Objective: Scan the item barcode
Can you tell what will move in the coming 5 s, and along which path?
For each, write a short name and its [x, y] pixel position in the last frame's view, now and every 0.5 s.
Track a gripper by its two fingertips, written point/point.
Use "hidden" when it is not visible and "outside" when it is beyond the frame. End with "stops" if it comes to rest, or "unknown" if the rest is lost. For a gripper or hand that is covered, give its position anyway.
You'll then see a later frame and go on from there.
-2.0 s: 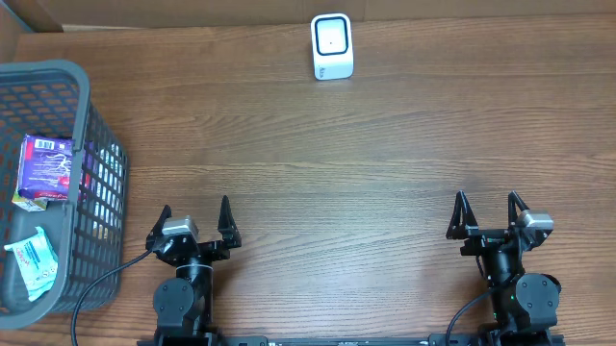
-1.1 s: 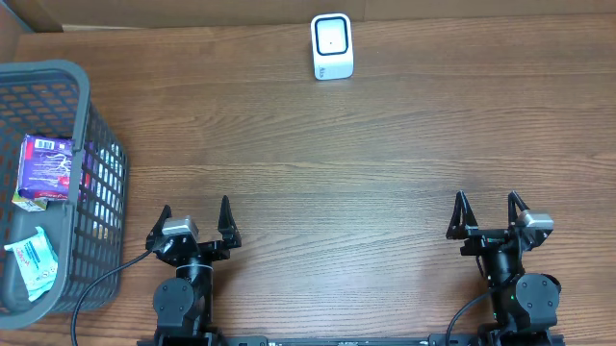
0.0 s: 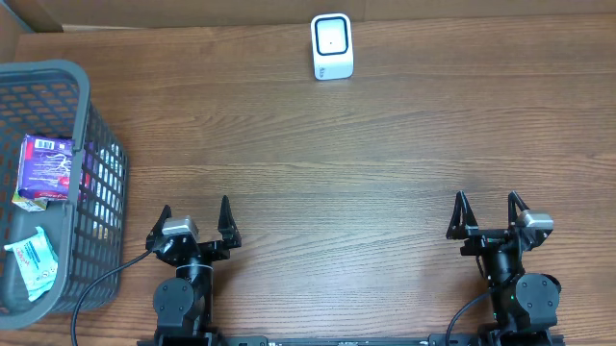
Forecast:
robot's left gripper: [170, 207]/[220, 200] [170, 207]/[220, 200] [170, 207]/[220, 200] [170, 207]/[220, 200] [173, 206]/[223, 200] [160, 190]/[214, 183] [146, 130]/[207, 122] [144, 84]/[207, 77] [41, 116]/[102, 78] outside/[22, 163] [15, 205]/[38, 156]
robot's right gripper: [460, 193]/[509, 194] [460, 193]/[509, 193] [458, 194]/[506, 193] [456, 195]/[504, 193] [454, 197]/[501, 195] [462, 184]/[513, 182] [462, 150]/[516, 152] [459, 110]/[516, 116] [447, 108]/[497, 114] [447, 112]/[496, 118] [447, 116]/[496, 123]

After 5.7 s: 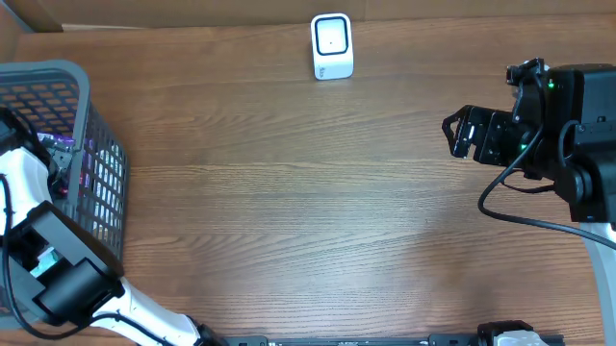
purple packet: [56, 168] [52, 156] [54, 111] [131, 88] [287, 156] [308, 193] stops
robot's left gripper: [47, 204]/[64, 163] [64, 177]/[64, 177] [6, 135]/[6, 135] [151, 98]/[152, 98] [270, 161]/[270, 161] [292, 195]/[293, 195] [275, 167]/[317, 167] [153, 84]/[212, 71] outside/[8, 159] [38, 219]/[64, 173] [85, 210]/[109, 178]

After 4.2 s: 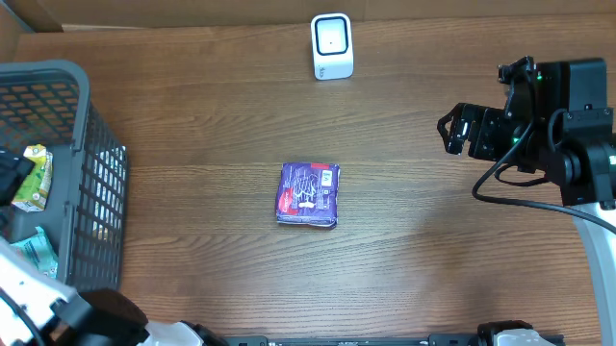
white tube with gold cap: [106, 192] [106, 192] [106, 192] [98, 192] [61, 137] [70, 80] [216, 125] [259, 176] [264, 188] stops
robot's left gripper: outside/[28, 173] [62, 214]/[85, 176] [90, 216]/[113, 187] [101, 204]/[102, 203] [47, 153]/[48, 152] [59, 79]/[60, 78] [235, 142]/[236, 141] [257, 189]/[261, 188] [230, 151]/[256, 143] [73, 115]/[103, 98] outside/[12, 187]

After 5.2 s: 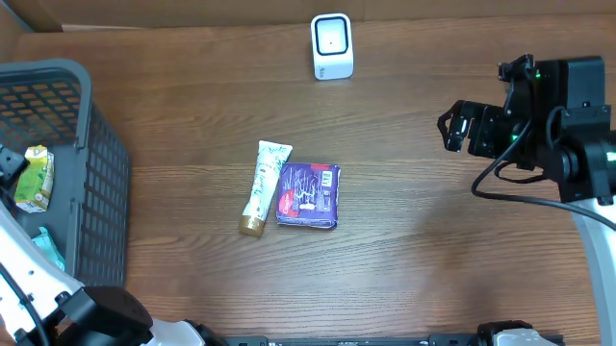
green and yellow carton: [34, 179] [34, 179] [34, 179] [39, 179] [44, 179] [27, 157] [10, 135] [101, 106] [253, 116] [333, 149] [355, 177]
robot's left gripper: outside/[10, 170] outside/[24, 157] outside/[37, 159] [16, 178]/[56, 169] [30, 185]/[58, 178] [46, 173]/[48, 172] outside [94, 107]/[96, 105] [269, 116]/[271, 115] [364, 172]/[365, 172] [343, 182]/[367, 184]

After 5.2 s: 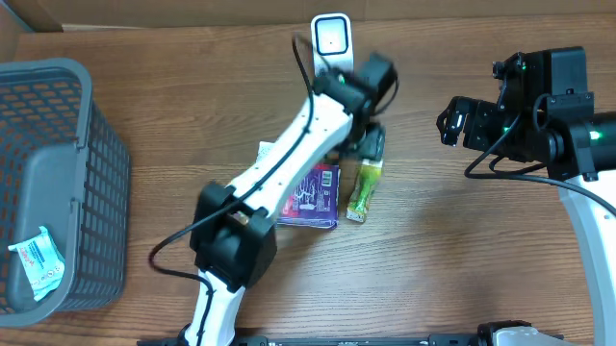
teal wipes packet: [38, 263] [38, 263] [38, 263] [38, 263] [38, 263] [38, 263] [39, 263] [42, 251] [21, 151] [135, 84] [277, 112]
robot's left gripper: [332, 153]/[368, 158] [129, 84]/[193, 60] outside/[9, 174] [13, 243]/[45, 197] [21, 243]/[65, 212] [19, 282]/[63, 251] [40, 264]/[53, 254] [50, 247]/[51, 246] [28, 144]/[29, 143] [120, 63]/[120, 63] [318, 101]/[318, 101]
robot's right gripper: [439, 122]/[490, 133] [439, 122]/[490, 133] [439, 124]/[490, 135] [439, 123]/[490, 134] [439, 120]/[490, 131] [440, 124]/[491, 135] [440, 125]/[492, 135] [440, 125]/[492, 136] [440, 124]/[492, 135] [440, 120]/[492, 130] [483, 108]/[532, 130]

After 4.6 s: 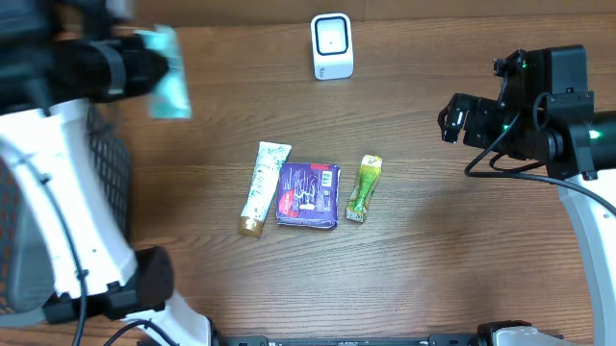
green and yellow carton: [364, 188] [364, 188] [360, 186] [351, 182] [344, 178] stops
teal wipes packet: [165, 73] [305, 122] [388, 158] [383, 174] [379, 186] [379, 186] [379, 186] [379, 186] [378, 185] [393, 181] hidden
robot's left gripper: [168, 68]/[168, 68] [341, 117]/[342, 117] [412, 171]/[412, 171] [385, 191]/[385, 191] [355, 149]/[400, 160] [300, 71]/[358, 78] [249, 58]/[310, 62] stops
robot's right gripper: [440, 118]/[492, 129] [509, 103]/[555, 131] [530, 111]/[572, 144] [529, 112]/[571, 146] [526, 116]/[568, 150] [465, 136]/[510, 156] [392, 172]/[430, 178] [382, 189]/[403, 192] [382, 199]/[395, 201] [395, 201]/[396, 201] [459, 183]/[459, 183]

